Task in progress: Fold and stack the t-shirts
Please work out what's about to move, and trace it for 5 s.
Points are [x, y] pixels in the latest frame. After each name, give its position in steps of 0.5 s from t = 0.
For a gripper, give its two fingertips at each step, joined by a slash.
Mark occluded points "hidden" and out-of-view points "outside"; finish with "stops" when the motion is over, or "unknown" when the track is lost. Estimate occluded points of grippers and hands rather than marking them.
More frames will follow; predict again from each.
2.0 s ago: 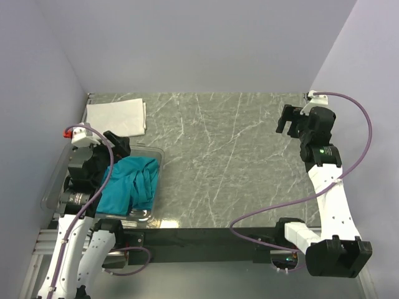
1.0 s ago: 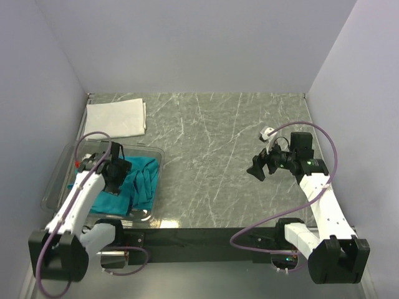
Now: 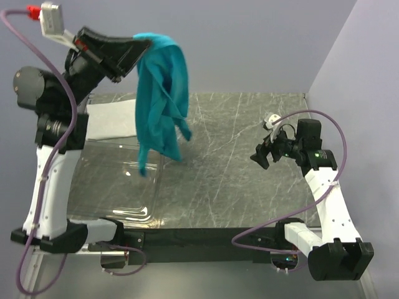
teal t-shirt: [161, 101] [220, 132] [219, 149] [215, 149] [217, 149] [233, 147] [237, 147] [237, 147] [237, 147] [233, 146] [232, 148]
robot's left gripper: [151, 39]/[151, 39] [218, 44]/[218, 44] [199, 88]/[204, 85] [170, 99]/[188, 98] [166, 140]/[182, 139] [190, 153]/[204, 155] [217, 179]/[230, 188] [218, 183]/[231, 195] [223, 180]/[225, 182] [223, 174]/[223, 174] [218, 175]/[218, 175]
robot's right gripper: [251, 156]/[263, 140] [268, 136]/[286, 122] [263, 145]/[279, 132] [243, 175]/[253, 164] [256, 166]/[256, 166] [281, 136]/[298, 134] [265, 165]/[276, 157] [265, 166]/[276, 160] [265, 166]/[276, 160] [269, 171]/[279, 164] [267, 178]/[275, 170]

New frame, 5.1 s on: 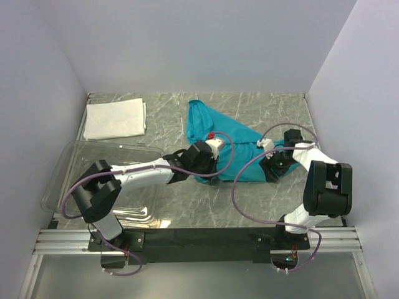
teal t-shirt: [232, 148] [232, 148] [231, 141] [231, 127] [243, 127] [247, 132] [230, 162] [228, 156] stops
robot's left gripper: [217, 174]/[217, 174] [216, 175]/[216, 175] [212, 150]/[212, 150] [210, 100]/[210, 100] [209, 86]/[209, 86] [197, 88]/[197, 88] [193, 116]/[193, 116] [175, 113]/[189, 108] [189, 140]/[204, 139] [184, 145]/[199, 144] [183, 139]/[198, 139]
robot's right gripper: [267, 181]/[274, 173] [269, 176]/[269, 176] [271, 136]/[271, 136] [281, 96]/[281, 96] [308, 65]/[308, 65] [301, 63]/[301, 63] [244, 100]/[247, 100] [253, 116]/[265, 110] [257, 185]/[267, 179] [262, 180]/[262, 180] [282, 133]/[289, 131]

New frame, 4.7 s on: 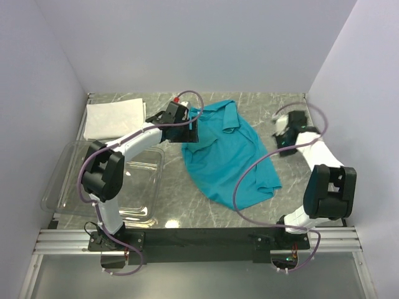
teal t-shirt: [228, 156] [228, 156] [228, 152] [232, 147] [241, 145] [241, 145] [241, 145] [241, 145] [240, 145] [237, 145] [230, 156]
robot's left gripper: [183, 141]/[198, 141] [182, 140]/[198, 140] [177, 137]/[194, 137] [180, 138]/[196, 138] [192, 134]/[206, 133] [215, 139]/[226, 140] [216, 137]/[216, 137] [207, 132]/[207, 132] [194, 136]/[194, 136] [184, 140]/[184, 140] [176, 151]/[176, 151]
robot's right gripper: [281, 156]/[281, 156] [257, 173]/[265, 168] [263, 179]/[263, 179] [299, 124]/[318, 120] [252, 183]/[260, 172] [253, 183]/[264, 174] [254, 183]/[266, 175] [254, 193]/[262, 184] [250, 198]/[256, 188] [254, 190]/[254, 190] [275, 166]/[275, 166]

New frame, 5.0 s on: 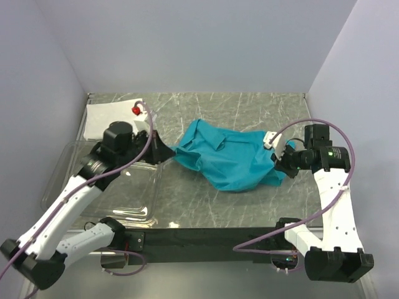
teal t-shirt: [229, 157] [223, 171] [222, 174] [222, 174] [222, 174] [222, 174] [222, 174] [222, 174] [222, 174] [222, 174] [228, 153]
robot's left gripper: [175, 153]/[175, 153] [168, 174]/[181, 182] [190, 142]/[203, 143] [208, 142]/[219, 137] [207, 141]/[216, 134] [211, 141]/[211, 141] [197, 131]/[197, 131] [197, 131]/[197, 131] [198, 128]/[198, 128] [197, 126]/[197, 126] [191, 94]/[191, 94]
robot's right gripper: [275, 168]/[275, 168] [271, 181]/[277, 172] [263, 152]/[271, 149] [265, 151]/[273, 150] [265, 148]/[274, 147] [265, 148]/[274, 148] [266, 149]/[274, 149] [279, 134]/[288, 136] [285, 139]/[292, 141] [284, 141]/[284, 141] [294, 103]/[294, 103]

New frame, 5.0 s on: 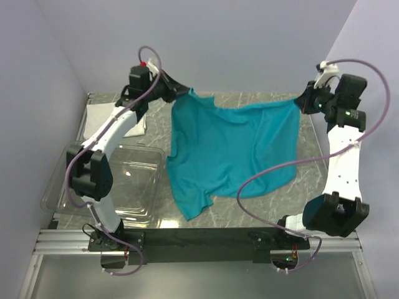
teal t-shirt: [228, 151] [234, 79] [252, 96] [240, 136] [225, 173] [227, 159] [228, 151] [228, 152] [228, 153] [228, 155] [228, 158]
robot's left gripper: [190, 89]/[190, 89] [153, 24]/[153, 24] outside [167, 63]/[167, 63] [192, 110]/[192, 110] [189, 96]/[189, 96] [189, 95]/[189, 95] [189, 99]/[189, 99] [190, 100]/[190, 100] [189, 105]/[189, 105] [188, 113]/[188, 113]
robot's right gripper: [295, 100]/[295, 100] [349, 50]/[349, 50] outside [322, 92]/[322, 92] [288, 128]/[288, 128] [291, 114]/[291, 114] [291, 108]/[291, 108] [291, 110]/[291, 110] [290, 112]/[290, 112] [290, 115]/[290, 115] [291, 121]/[291, 121]

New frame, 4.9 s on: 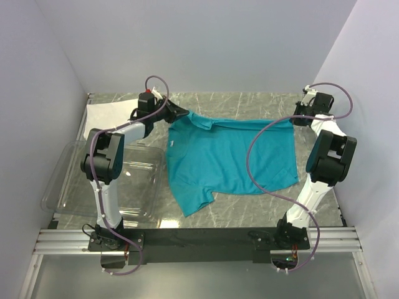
robot's left gripper: [188, 112]/[188, 112] [189, 115]/[189, 115] [190, 119]/[190, 119] [189, 126]/[189, 126] [188, 132]/[189, 130] [187, 136]/[191, 131] [167, 127]/[178, 121] [160, 130]/[172, 124] [159, 133]/[170, 126] [159, 133]/[170, 126] [162, 135]/[172, 129]
robot's right gripper: [291, 121]/[291, 121] [291, 122]/[291, 122] [292, 123]/[292, 123] [292, 128]/[292, 128] [290, 133]/[301, 133] [271, 140]/[281, 138] [220, 148]/[223, 138] [208, 146]/[214, 141] [208, 148]/[210, 146] [210, 143]/[210, 143] [216, 149]/[221, 144]

